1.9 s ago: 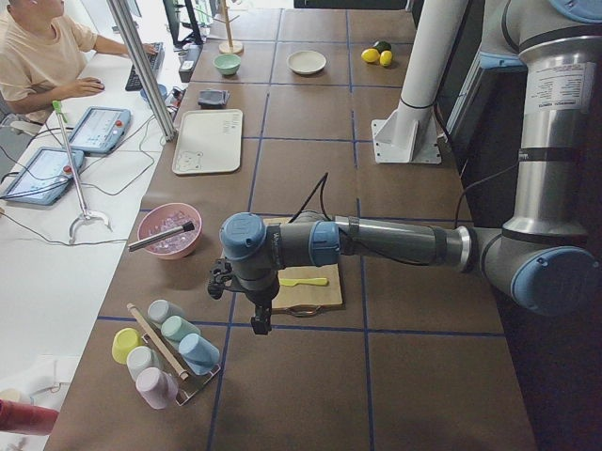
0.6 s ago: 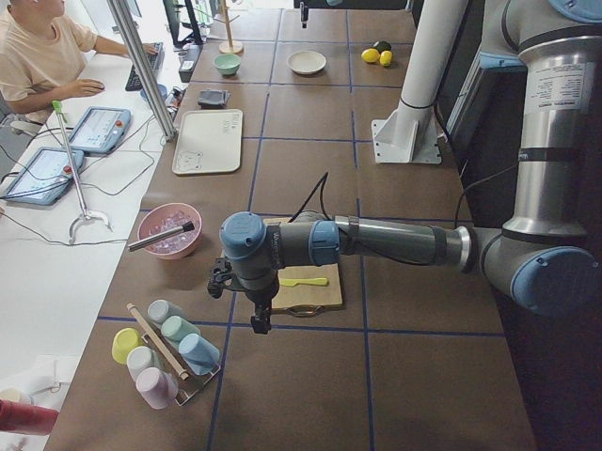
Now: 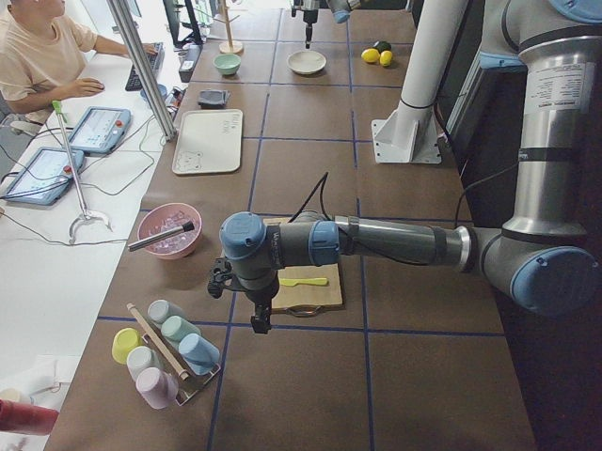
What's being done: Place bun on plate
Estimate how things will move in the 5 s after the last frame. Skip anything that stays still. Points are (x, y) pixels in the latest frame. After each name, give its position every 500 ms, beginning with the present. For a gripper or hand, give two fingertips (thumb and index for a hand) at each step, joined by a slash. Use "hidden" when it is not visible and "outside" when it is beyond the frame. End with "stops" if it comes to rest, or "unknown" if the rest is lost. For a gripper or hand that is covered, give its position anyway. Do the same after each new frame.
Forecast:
round cream plate: (307, 62) (307, 62) (304, 66) (294, 77) (285, 88) (288, 115) (291, 133) (293, 136) stops
hand on the right: (147, 54)/(157, 52) (147, 54)/(157, 52) (147, 54)/(157, 52) (147, 54)/(157, 52) (147, 54)/(157, 52) (147, 54)/(157, 52) (146, 53)/(157, 51) (145, 52)/(155, 50) (144, 52)/(154, 49) (109, 57)/(117, 58) (87, 61)/(90, 63)
robot's right gripper: (309, 47)/(308, 42) (310, 52)/(310, 47) (310, 53)/(310, 52) (301, 56)/(301, 55) (287, 77)/(287, 77) (292, 111)/(292, 111) (300, 122)/(301, 122) (295, 118)/(299, 113) (278, 81)/(281, 73) (274, 35)/(272, 26) (296, 6)/outside

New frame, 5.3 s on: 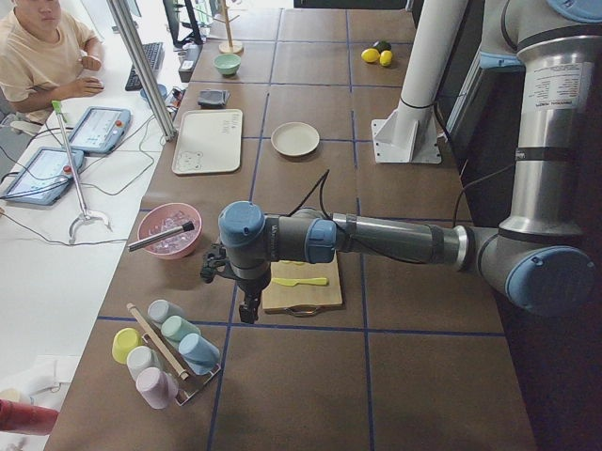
small white bun: hidden hidden (293, 230) (293, 230) (293, 230) (293, 229) (293, 226) (293, 184) (293, 137) (293, 136) hidden
hand on the left: (90, 79)/(100, 81) (90, 78)/(100, 80) (89, 77)/(100, 80) (89, 77)/(100, 79) (83, 71)/(92, 74) (68, 54)/(76, 56) (47, 28)/(53, 26) (47, 27)/(58, 29) (50, 29)/(65, 35) (49, 29)/(66, 37) (55, 51)/(68, 57)
robot's left gripper: (253, 317)/(263, 285) (241, 279)/(257, 251) (273, 237)/(279, 213) (295, 231)/(299, 210) (298, 240)/(302, 219) (296, 239)/(300, 224) (295, 224)/(296, 220) (290, 176)/(290, 172) (296, 141)/(295, 137) (297, 143)/(297, 134) (290, 144)/(291, 129)

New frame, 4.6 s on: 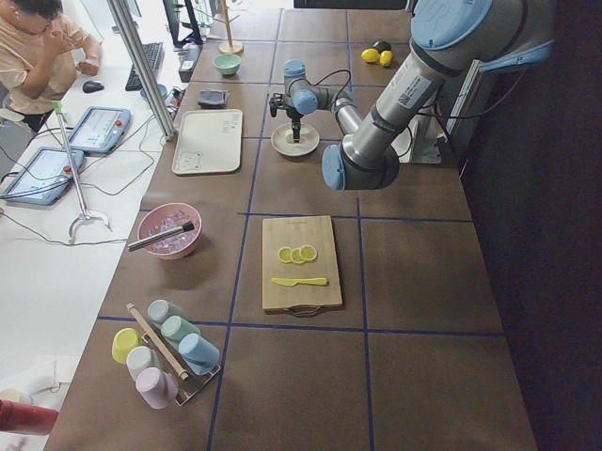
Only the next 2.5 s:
hand on the left: (49, 29)/(66, 37) (57, 56)/(69, 61) (64, 81)/(71, 85) (63, 84)/(70, 87) (61, 82)/(69, 85) (59, 72)/(66, 77)
hand on the right: (79, 64)/(75, 68) (79, 64)/(76, 68) (78, 64)/(75, 68) (62, 60)/(62, 66) (52, 61)/(51, 69) (51, 71)/(46, 79)
robot's left gripper: (297, 143)/(296, 133) (287, 148)/(289, 132) (254, 203)/(265, 184) (242, 286)/(256, 256) (258, 324)/(268, 290) (261, 329)/(271, 294)

